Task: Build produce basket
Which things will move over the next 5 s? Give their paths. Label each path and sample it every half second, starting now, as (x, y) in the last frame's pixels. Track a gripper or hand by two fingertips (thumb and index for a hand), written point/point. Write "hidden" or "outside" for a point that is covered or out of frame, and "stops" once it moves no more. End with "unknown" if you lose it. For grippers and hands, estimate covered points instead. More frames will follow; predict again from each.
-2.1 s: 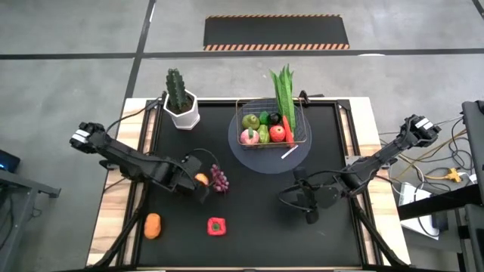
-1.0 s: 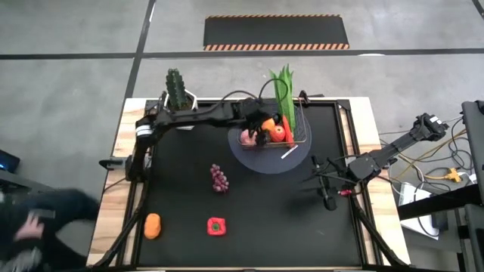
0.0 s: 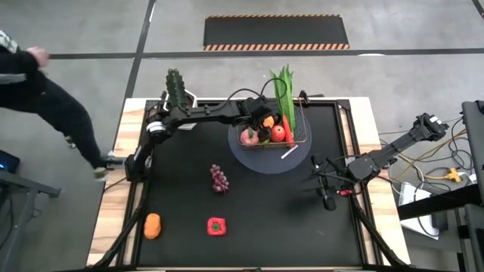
left gripper: (268, 128)/(267, 115) (268, 128)/(267, 115) (270, 131)/(267, 114) (268, 137)/(266, 119) (257, 174)/(259, 157) (250, 194)/(250, 170) (252, 192)/(253, 168) (254, 191)/(253, 168) (255, 191)/(253, 168) (231, 196)/(232, 178) (217, 229)/(219, 207)
right gripper: (302, 192)/(301, 181) (302, 192)/(301, 181) (302, 192)/(301, 181) (298, 191)/(296, 181) (289, 189)/(288, 181) (284, 188)/(285, 179) (283, 191)/(282, 181) (276, 198)/(274, 189) (274, 198)/(272, 190) stops
hand on the left: outside (20, 119)/(21, 125) (37, 138)/(40, 142) (28, 155)/(23, 161) (36, 149)/(33, 155) (39, 139)/(36, 146) (34, 101)/(36, 105) (25, 59)/(24, 64) outside outside outside
hand on the right: (41, 51)/(47, 57) outside (23, 63)/(27, 70) (27, 65)/(32, 72) (30, 63)/(36, 70) (51, 58)/(56, 64) (93, 49)/(100, 54) (90, 59)/(96, 64) (68, 37)/(74, 41) (51, 22)/(58, 26) (16, 10)/(22, 14)

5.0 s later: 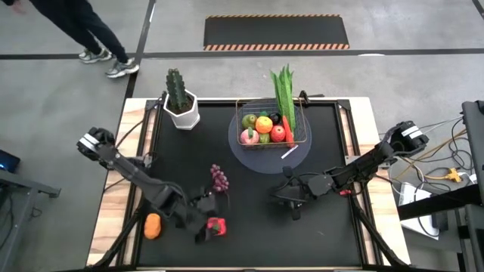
red bell pepper: (216, 226) (216, 226) (216, 226) (217, 224) (222, 219) (232, 210) (241, 204) (244, 203) (246, 204) (253, 190) (256, 166)
left gripper: (217, 229)/(219, 207) (216, 236)/(216, 214) (215, 236)/(216, 215) (217, 233)/(217, 215) (222, 227)/(221, 210) (233, 219)/(230, 201) (241, 213)/(238, 196) (244, 213)/(241, 195) (245, 214)/(241, 194) (244, 212)/(239, 189) (240, 203)/(236, 179)
right gripper: (271, 197)/(269, 189) (271, 197)/(269, 189) (271, 197)/(269, 189) (271, 198)/(269, 189) (271, 203)/(267, 189) (269, 212)/(263, 191) (263, 214)/(258, 192) (249, 211)/(245, 189) (247, 208)/(243, 193) (253, 196)/(251, 183) (255, 172)/(256, 160)

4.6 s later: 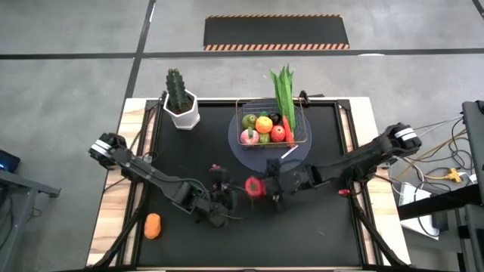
red bell pepper: (255, 187) (257, 160) (259, 134) (261, 108) (258, 110) stops
oblong orange papaya: (153, 226) (153, 226) (153, 226) (153, 226) (153, 226) (153, 226) (153, 226) (153, 226) (153, 226) (153, 227) (168, 222)
left gripper: (244, 212)/(239, 187) (240, 201)/(235, 177) (236, 190)/(231, 167) (232, 179)/(227, 157) (231, 181)/(226, 159) (230, 184)/(225, 162) (201, 201)/(203, 183) (164, 221)/(177, 209) (145, 230)/(164, 222) (145, 229)/(162, 222) (161, 224)/(174, 217)
right gripper: (255, 193)/(253, 181) (255, 166)/(257, 155) (256, 140)/(260, 130) (256, 114)/(263, 104) (256, 128)/(264, 114) (261, 150)/(264, 131) (267, 168)/(267, 147) (272, 184)/(270, 164) (274, 191)/(271, 170) stops

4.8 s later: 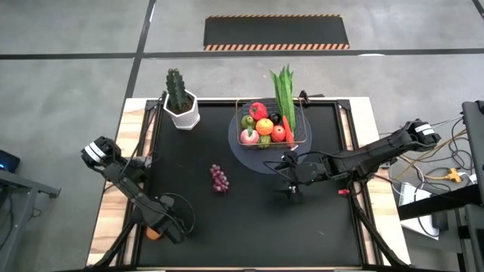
oblong orange papaya: (154, 227) (187, 213) (221, 198) (244, 187) (253, 180) (253, 180) (259, 170) (267, 156) (281, 135) (287, 129) (288, 133)
left gripper: (147, 229)/(162, 223) (183, 217)/(192, 207) (220, 205)/(221, 191) (245, 195)/(243, 179) (253, 187)/(252, 172) (253, 188)/(252, 172) (251, 189)/(247, 168) (249, 190)/(242, 164) (250, 186)/(241, 162) (249, 185)/(237, 163) (244, 187)/(229, 168)
right gripper: (275, 192)/(271, 171) (271, 192)/(268, 170) (267, 192)/(265, 169) (262, 192)/(260, 168) (255, 193)/(253, 168) (255, 188)/(255, 172) (260, 178)/(260, 162) (267, 163)/(268, 149) (278, 141)/(282, 129) (283, 134)/(288, 123) (285, 138)/(289, 126)

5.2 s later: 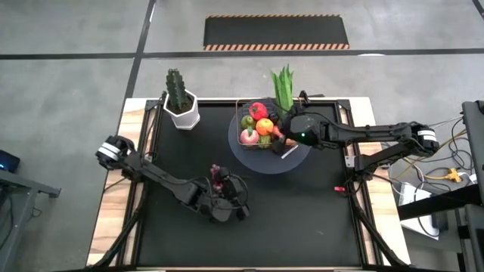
purple grape bunch: (219, 178) (219, 178) (219, 178) (219, 178) (219, 178) (219, 178) (219, 178) (219, 178) (219, 179) (230, 188) (249, 168)
left gripper: (242, 188)/(225, 171) (242, 188)/(225, 171) (241, 188)/(225, 171) (239, 188)/(224, 170) (237, 187)/(223, 169) (231, 188)/(219, 169) (224, 190)/(216, 171) (221, 186)/(217, 174) (221, 184)/(218, 176) (232, 192)/(229, 184) (250, 171)/(248, 163)
right gripper: (286, 140)/(290, 128) (285, 140)/(290, 128) (284, 141)/(290, 128) (283, 143)/(287, 127) (281, 145)/(285, 126) (280, 154)/(282, 136) (284, 165)/(287, 145) (284, 167)/(287, 147) (284, 167)/(287, 147) (286, 169)/(289, 150) (289, 172)/(290, 154)

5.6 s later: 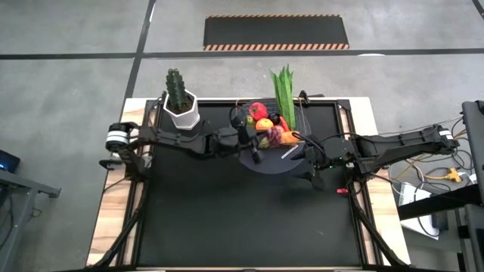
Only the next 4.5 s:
left gripper: (275, 137)/(273, 130) (274, 135)/(271, 125) (274, 133)/(270, 120) (255, 148)/(252, 136) (225, 170)/(224, 163) (200, 144)/(200, 141) (197, 146)/(197, 144) stops
right gripper: (292, 176)/(291, 159) (292, 176)/(291, 159) (292, 176)/(291, 159) (290, 173)/(291, 155) (287, 167)/(290, 148) (284, 145)/(291, 129) (295, 146)/(300, 132) (310, 149)/(313, 136) (312, 151)/(314, 139) (312, 153)/(312, 142)

